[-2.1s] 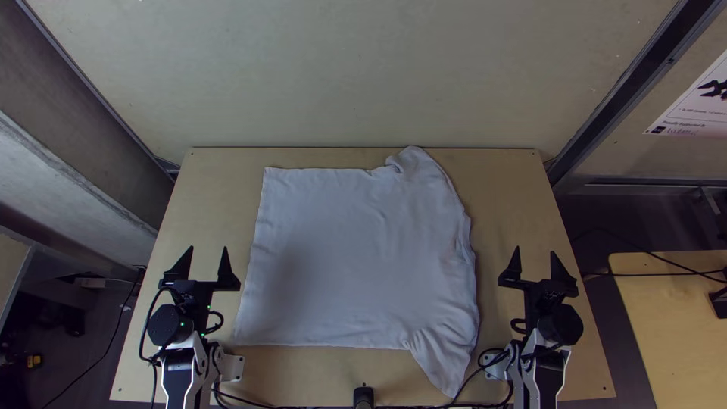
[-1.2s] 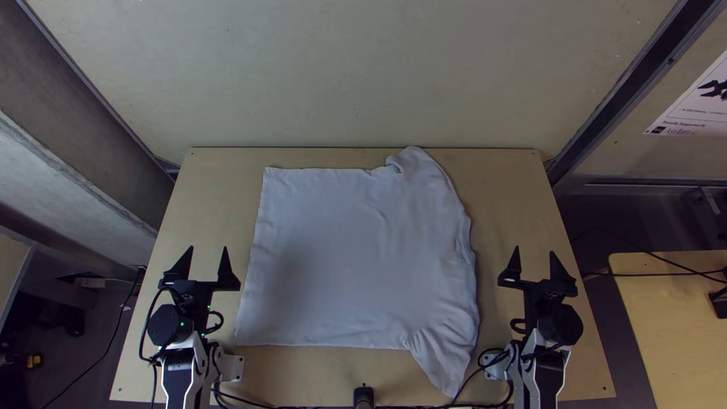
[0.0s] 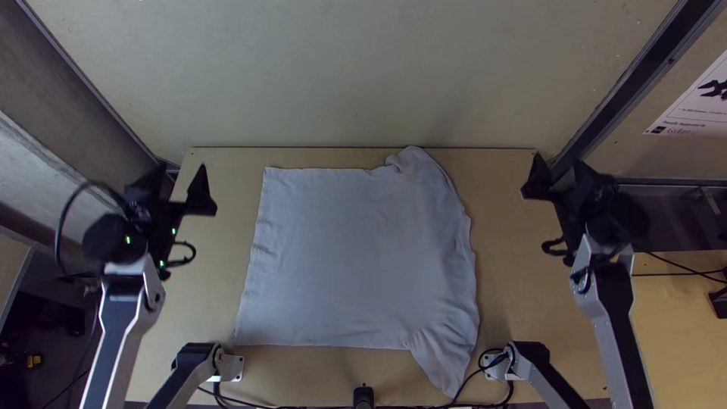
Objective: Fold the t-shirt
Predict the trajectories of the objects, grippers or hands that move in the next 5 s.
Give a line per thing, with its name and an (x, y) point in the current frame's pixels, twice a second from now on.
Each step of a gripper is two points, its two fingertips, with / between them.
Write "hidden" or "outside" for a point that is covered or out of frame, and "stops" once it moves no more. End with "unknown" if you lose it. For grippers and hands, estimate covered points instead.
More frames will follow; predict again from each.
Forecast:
robot's left gripper: (171, 160)/(214, 163) (207, 131)/(244, 133) (232, 133)/(264, 134) (252, 145)/(281, 145) (252, 164)/(280, 165) (253, 171)/(279, 172) (251, 170)/(277, 170) (254, 170)/(280, 170) (256, 170)/(282, 169) (250, 163)/(276, 160) (243, 160)/(269, 155)
robot's right gripper: (532, 151)/(573, 156) (507, 113)/(544, 116) (491, 93)/(525, 96) (463, 120)/(491, 122) (459, 126)/(486, 129) (458, 127)/(485, 131) (441, 143)/(466, 147) (425, 161)/(449, 164) (421, 167)/(445, 169) (426, 156)/(451, 158) (430, 144)/(455, 145)

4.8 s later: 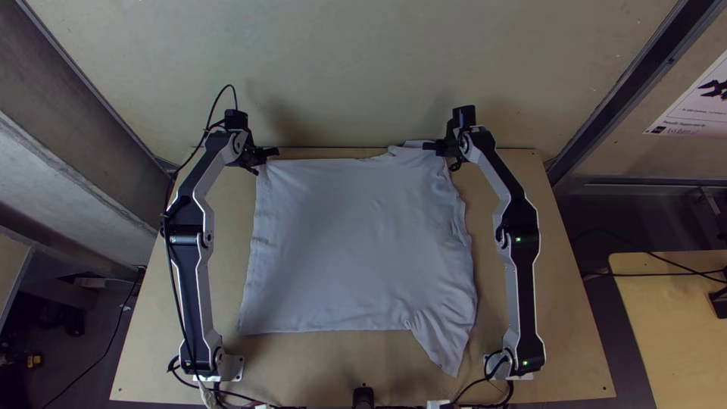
white t-shirt: (365, 248) (363, 244) (363, 253) (363, 261) (364, 268) stops
robot's left gripper: (244, 162)/(270, 158) (238, 156)/(265, 150) (229, 173)/(258, 168) (226, 199)/(255, 195) (230, 217)/(259, 214) (221, 212)/(251, 209) (208, 218)/(241, 220) (210, 281)/(241, 290) (219, 308)/(245, 325) (222, 311)/(247, 329) (229, 309)/(252, 329)
robot's right gripper: (427, 147)/(452, 148) (435, 140)/(462, 142) (442, 161)/(470, 163) (452, 191)/(482, 192) (451, 224)/(479, 224) (464, 234)/(494, 237) (481, 227)/(516, 233) (471, 259)/(508, 259) (466, 285)/(500, 286) (462, 295)/(496, 295) (459, 318)/(493, 316)

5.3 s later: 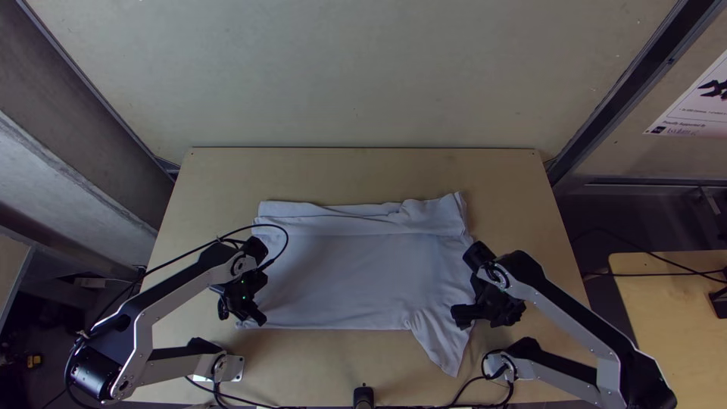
white t-shirt: (365, 270) (365, 270) (365, 270) (365, 267) (366, 252) (366, 241) (364, 233) stops
robot's left gripper: (229, 309)/(253, 328) (229, 308)/(253, 328) (229, 308)/(252, 327) (224, 297)/(250, 313) (219, 281)/(247, 295) (224, 240)/(252, 253) (232, 217)/(259, 230) (242, 208)/(267, 220) (246, 209)/(272, 218) (238, 219)/(261, 216) (244, 235)/(262, 228)
robot's right gripper: (458, 328)/(491, 324) (452, 335)/(484, 331) (448, 336)/(480, 333) (453, 314)/(485, 315) (462, 284)/(493, 287) (459, 257)/(489, 260) (452, 225)/(481, 229) (446, 210)/(472, 215) (455, 211)/(482, 214) (490, 188)/(520, 195) (506, 178)/(540, 186)

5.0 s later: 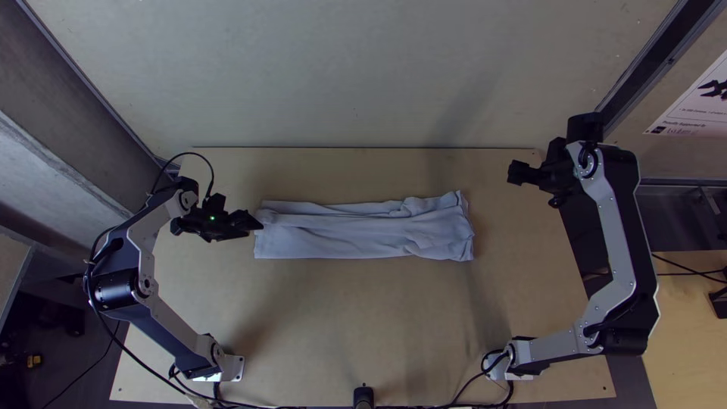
white t-shirt: (365, 228) (355, 228) (346, 228) (336, 227) (300, 225) (286, 224) (304, 224) (314, 224) stops
robot's left gripper: (244, 235)/(262, 228) (270, 229)/(288, 221) (290, 226)/(314, 223) (243, 223)/(269, 220) (173, 216)/(205, 220) (210, 196)/(242, 212) (259, 191)/(289, 207) (296, 197)/(323, 213) (360, 201)/(388, 199) (327, 173)/(359, 178) (208, 107)/(252, 110)
robot's right gripper: (506, 178)/(540, 186) (499, 191)/(532, 199) (493, 204)/(525, 212) (480, 213)/(512, 222) (473, 221)/(504, 230) (474, 220)/(505, 229) (479, 222)/(510, 232) (483, 228)/(514, 239) (481, 239)/(511, 249) (494, 209)/(527, 216) (543, 135)/(586, 143)

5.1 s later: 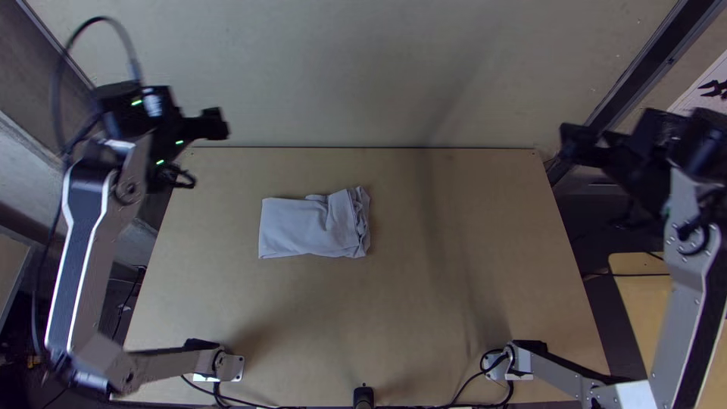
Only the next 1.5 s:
robot's left gripper: (174, 106)/(221, 106) (109, 181)/(163, 176) (131, 238)/(179, 230) (163, 240)/(204, 234)
robot's right gripper: (560, 120)/(605, 129) (609, 177)/(662, 184) (566, 260)/(616, 261) (511, 242)/(549, 243)

